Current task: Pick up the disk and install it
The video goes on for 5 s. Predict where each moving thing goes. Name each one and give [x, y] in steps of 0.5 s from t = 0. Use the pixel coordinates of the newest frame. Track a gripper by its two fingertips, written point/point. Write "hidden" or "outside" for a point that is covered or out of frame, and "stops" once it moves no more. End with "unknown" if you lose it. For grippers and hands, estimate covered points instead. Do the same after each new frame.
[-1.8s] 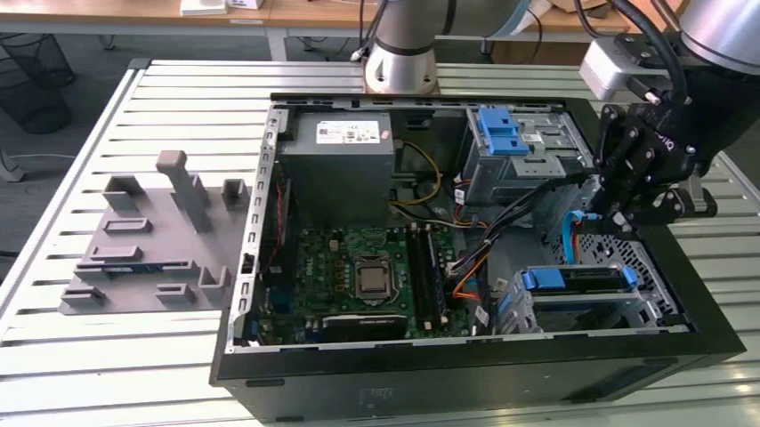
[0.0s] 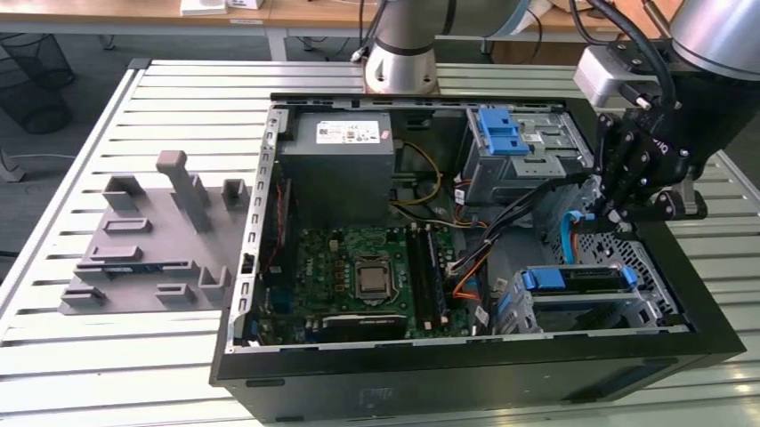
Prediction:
black two-finger gripper: [575, 224]/[578, 230] [575, 224]/[578, 230] [577, 226]/[580, 232] [580, 230]/[583, 235] [581, 232]/[585, 238] [583, 236]/[587, 242] [585, 239]/[589, 245] [588, 243]/[591, 249] [590, 246]/[593, 252] stops

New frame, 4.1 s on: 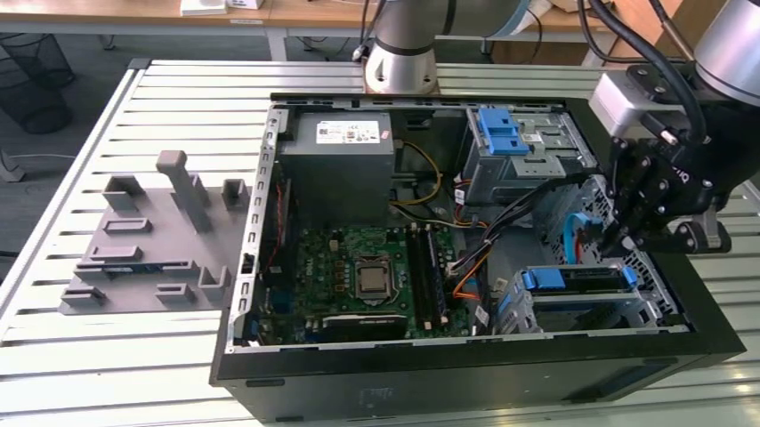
black two-finger gripper: [590, 247]/[594, 253] [591, 249]/[594, 255] [592, 251]/[595, 257] [592, 253]/[596, 259] [591, 254]/[595, 260] [590, 254]/[593, 260] [588, 255]/[592, 261] [586, 258]/[590, 264] [584, 260]/[587, 266] stops

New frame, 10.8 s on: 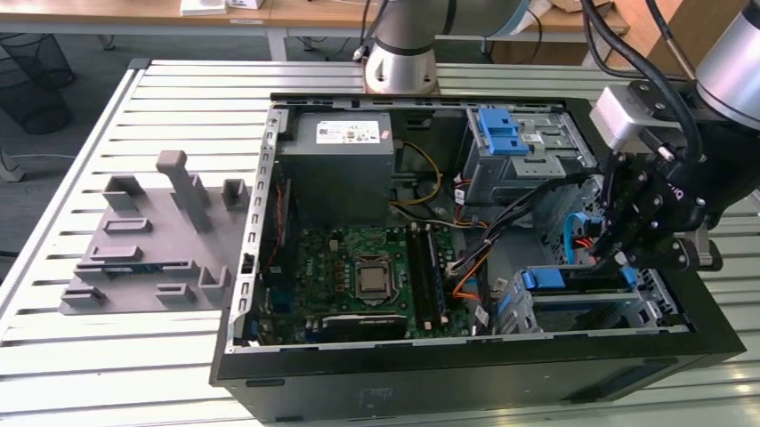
black two-finger gripper: [584, 262]/[588, 268] [584, 260]/[587, 266] [583, 259]/[587, 264] [582, 258]/[586, 264] [581, 258]/[585, 263] [584, 254]/[587, 260] [587, 250]/[591, 256] [591, 246]/[594, 252] [593, 243]/[596, 249] [588, 242]/[592, 248] [585, 241]/[589, 247]

